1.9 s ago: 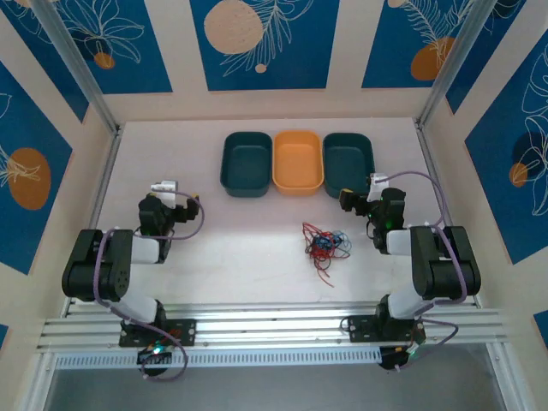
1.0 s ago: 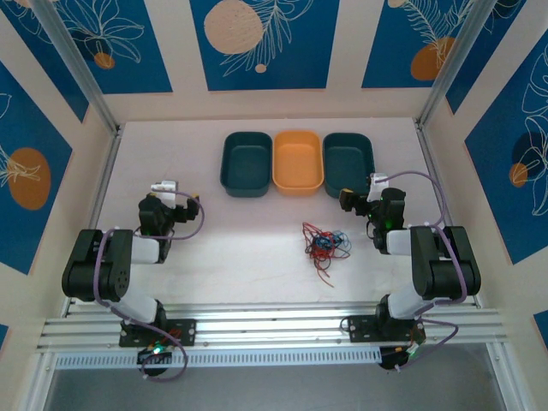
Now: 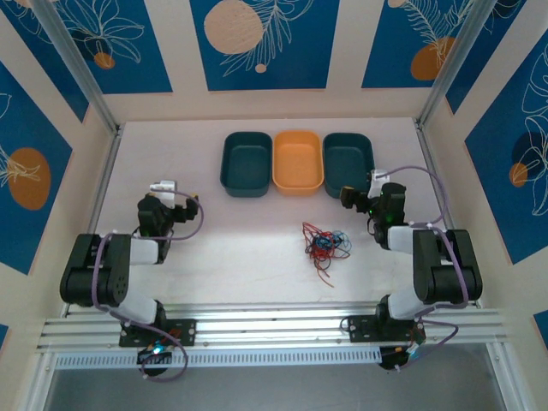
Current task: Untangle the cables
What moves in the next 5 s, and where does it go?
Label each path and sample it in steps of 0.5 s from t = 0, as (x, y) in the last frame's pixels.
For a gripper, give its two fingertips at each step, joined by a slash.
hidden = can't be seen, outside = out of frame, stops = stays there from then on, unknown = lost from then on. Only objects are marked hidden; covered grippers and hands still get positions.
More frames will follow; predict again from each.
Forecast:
red cable: (320, 244) (320, 244) (320, 244) (307, 242) (286, 239) (265, 235) (263, 239) (263, 239) (263, 239) (271, 235) (273, 211)
red cable: (321, 251) (321, 251) (321, 251) (307, 248) (284, 243) (263, 242) (261, 245) (261, 245) (261, 245) (269, 241) (268, 236)
red cable: (324, 249) (324, 249) (324, 249) (310, 246) (288, 241) (267, 240) (265, 242) (265, 242) (265, 242) (272, 239) (274, 234)
blue cable: (330, 241) (329, 241) (328, 241) (314, 238) (290, 233) (271, 231) (271, 234) (273, 234) (273, 234) (280, 230) (280, 227)
black cable: (325, 247) (325, 247) (325, 247) (311, 244) (288, 241) (269, 237) (269, 240) (270, 240) (270, 240) (277, 235) (278, 230)
robot's left gripper: (163, 193)/(192, 195) (155, 190)/(186, 187) (219, 209)/(246, 212) (240, 203)/(266, 205) (233, 203)/(261, 206) (213, 194)/(242, 196) (211, 200)/(239, 204) (216, 207)/(243, 208) (216, 206)/(243, 207) (221, 208)/(245, 208) (236, 209)/(258, 212)
robot's right gripper: (348, 189)/(375, 188) (347, 187)/(377, 191) (336, 221)/(361, 224) (325, 245)/(338, 247) (294, 235)/(295, 235) (270, 229)/(275, 230) (273, 232)/(279, 232) (270, 222)/(275, 222) (271, 229)/(275, 229) (274, 220)/(275, 219) (272, 203)/(272, 203)

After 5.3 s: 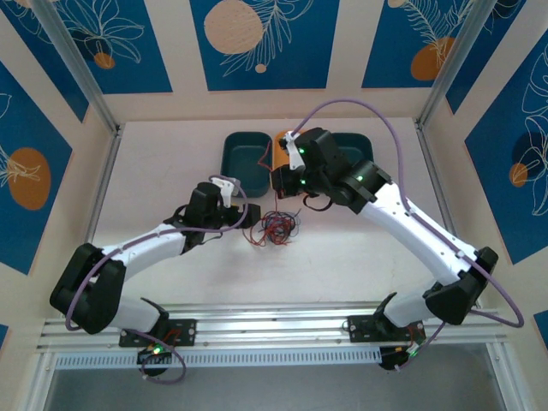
red cable: (274, 197) (272, 176) (289, 141) (313, 117) (348, 122) (355, 125) (364, 140) (352, 159) (344, 168) stops
robot's left gripper: (237, 207)/(259, 210) (237, 206)/(259, 209) (233, 204)/(258, 207) (222, 196)/(249, 198) (214, 182)/(243, 182) (209, 189)/(239, 189) (211, 192)/(240, 192) (212, 195)/(241, 196) stops
robot's right gripper: (274, 179)/(275, 179) (276, 153)/(276, 153) (301, 111)/(302, 111) (344, 79)/(345, 79) (375, 85)/(375, 85) (384, 87)/(384, 87) (389, 101)/(389, 101) (371, 137)/(372, 137) (356, 166)/(356, 166) (346, 173)/(346, 173) (344, 175)/(353, 176)

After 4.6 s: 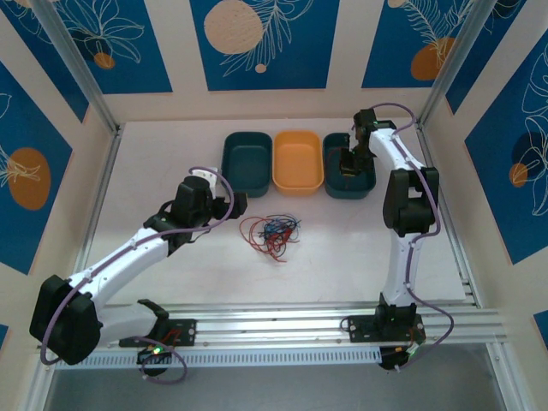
red cable: (265, 237) (265, 237) (265, 237) (265, 237) (264, 235) (260, 226) (257, 216) (255, 214) (255, 216) (258, 217) (265, 212)
robot's left gripper: (213, 196)/(242, 197) (213, 196)/(242, 197) (211, 196)/(240, 197) (212, 209)/(238, 206) (227, 223)/(245, 223) (240, 223)/(247, 224) (240, 204)/(240, 204) (238, 197)/(238, 197) (243, 198)/(243, 198) (249, 195)/(249, 195) (244, 188)/(256, 203)
robot's right gripper: (346, 174)/(347, 174) (342, 173)/(354, 174) (337, 164)/(352, 164) (280, 204)/(292, 202) (279, 207)/(293, 206) (280, 200)/(295, 200) (277, 197)/(291, 198) (261, 194)/(273, 189) (254, 200)/(265, 190) (261, 197)/(270, 184) (265, 192)/(265, 191)

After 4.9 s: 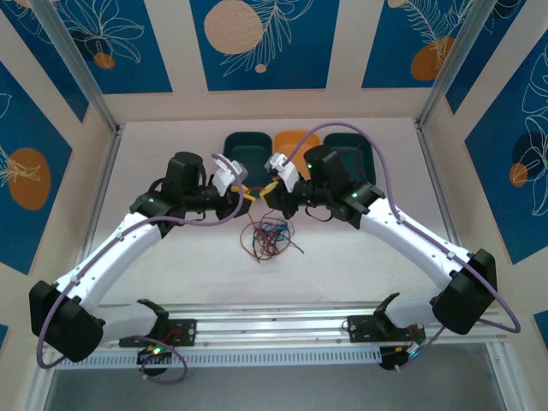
red cable: (261, 218) (282, 188) (302, 158) (325, 142) (350, 148) (349, 158) (346, 167) stops
blue cable: (275, 232) (273, 227) (271, 223) stops
black cable: (271, 239) (268, 235) (265, 230) stops
robot's left gripper: (248, 192)/(254, 200) (225, 183)/(248, 205) (224, 185)/(249, 201) (226, 185)/(250, 200) (225, 187)/(249, 201) (224, 187)/(249, 200) (224, 188)/(249, 200) (224, 189)/(249, 200) (223, 191)/(248, 203) (218, 194)/(245, 199) (215, 210)/(242, 206)
robot's right gripper: (263, 195)/(263, 194) (281, 157)/(282, 157) (302, 118)/(303, 118) (355, 101)/(356, 101) (367, 109)/(367, 110) (365, 136)/(365, 136) (361, 144)/(362, 144) (353, 160)/(354, 160) (353, 160)/(366, 161) (330, 166)/(344, 167) (279, 225)/(290, 222)

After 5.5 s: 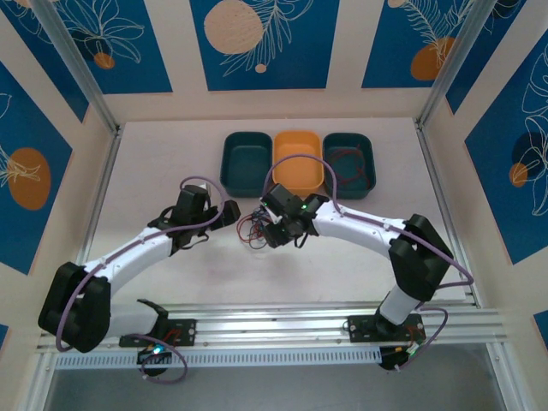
red cable: (261, 229) (260, 228) (257, 226) (255, 226) (253, 224) (251, 222) (259, 223) (273, 223) (279, 223) stops
blue cable: (270, 220) (268, 220) (266, 220) (265, 222) (261, 229) (256, 238) (258, 237) (265, 233) (271, 231) stops
black cable: (263, 228) (262, 227) (260, 227) (259, 228) (258, 227) (255, 227) (261, 227) (272, 227) (279, 228) stops
robot's left gripper: (208, 219)/(234, 210) (207, 220)/(232, 211) (205, 221)/(230, 211) (204, 221)/(229, 211) (202, 219)/(227, 209) (200, 218)/(224, 207) (201, 218)/(225, 210) (216, 218)/(236, 213) (233, 196)/(252, 197) (246, 213)/(265, 216) (246, 215)/(263, 217)
robot's right gripper: (273, 237)/(284, 231) (273, 231)/(283, 224) (265, 231)/(275, 224) (263, 236)/(270, 231) (266, 232)/(267, 231) (263, 217)/(263, 216) (286, 223)/(286, 223) (294, 240)/(303, 240) (295, 195)/(304, 196) (300, 210)/(307, 211) (296, 221)/(301, 221)

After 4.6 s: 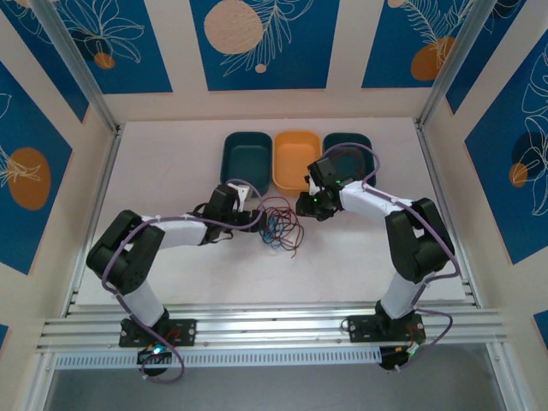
red cable: (279, 223) (279, 223) (279, 221) (277, 224) (274, 228) (274, 229) (274, 229) (274, 229) (273, 229) (271, 225) (270, 206)
blue cable: (271, 231) (271, 231) (269, 231) (266, 234) (263, 236) stops
robot's left gripper: (245, 215)/(264, 218) (246, 216)/(263, 218) (251, 220)/(255, 221) (247, 217)/(248, 217) (234, 223)/(234, 223) (230, 223)/(230, 223) (232, 220)/(232, 220) stops
robot's right gripper: (300, 212)/(307, 213) (296, 221)/(301, 220) (299, 215)/(299, 215) (302, 198)/(302, 197) (289, 224)/(295, 222) (289, 220)/(300, 218) (282, 197)/(290, 195) (279, 212)/(287, 210) (275, 215)/(283, 213) (278, 212)/(278, 212) (275, 192)/(275, 192)

